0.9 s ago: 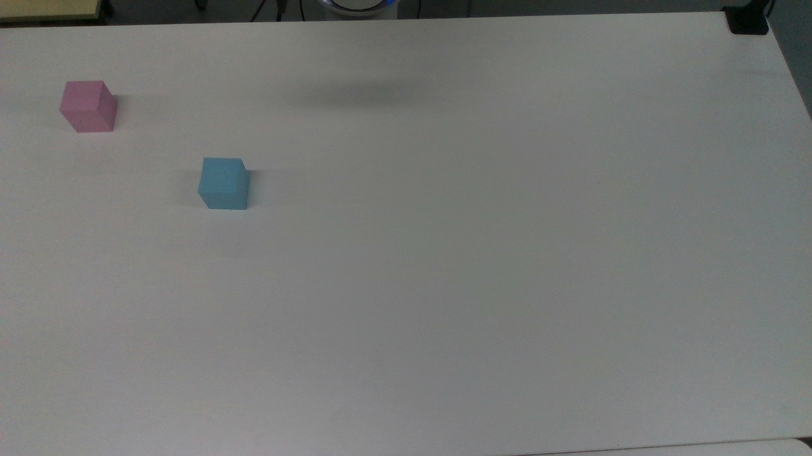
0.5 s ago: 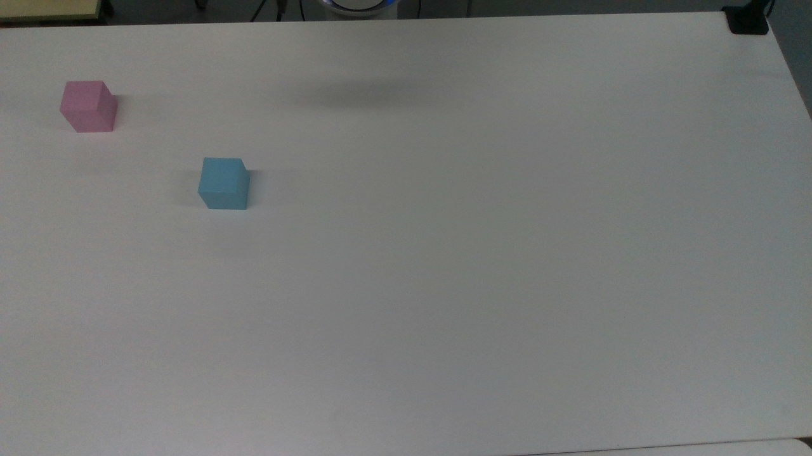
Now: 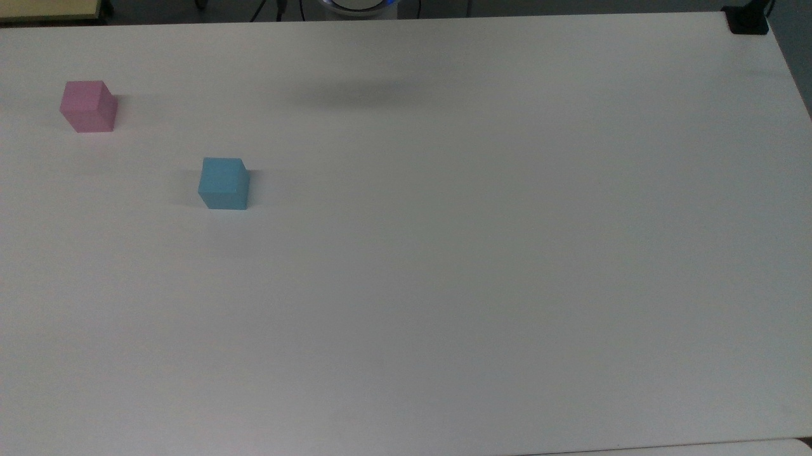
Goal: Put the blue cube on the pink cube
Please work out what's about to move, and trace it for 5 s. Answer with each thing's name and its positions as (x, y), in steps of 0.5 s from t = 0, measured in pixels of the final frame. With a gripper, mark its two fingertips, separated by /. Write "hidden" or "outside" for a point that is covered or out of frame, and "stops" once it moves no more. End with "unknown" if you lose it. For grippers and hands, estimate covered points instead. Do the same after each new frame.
blue cube: (223, 184) (223, 184) (223, 184) (223, 184) (223, 184) (223, 184) (212, 171) (129, 98) (71, 70) (61, 68) (66, 73)
black robot gripper: outside outside (166, 63)/(241, 54) (178, 133)/(245, 132) (183, 161)/(247, 160) (194, 181)/(252, 180) (189, 162)/(231, 168) (104, 88)/(148, 95) (44, 59)/(91, 66) (35, 58)/(80, 64) (39, 65)/(87, 68)

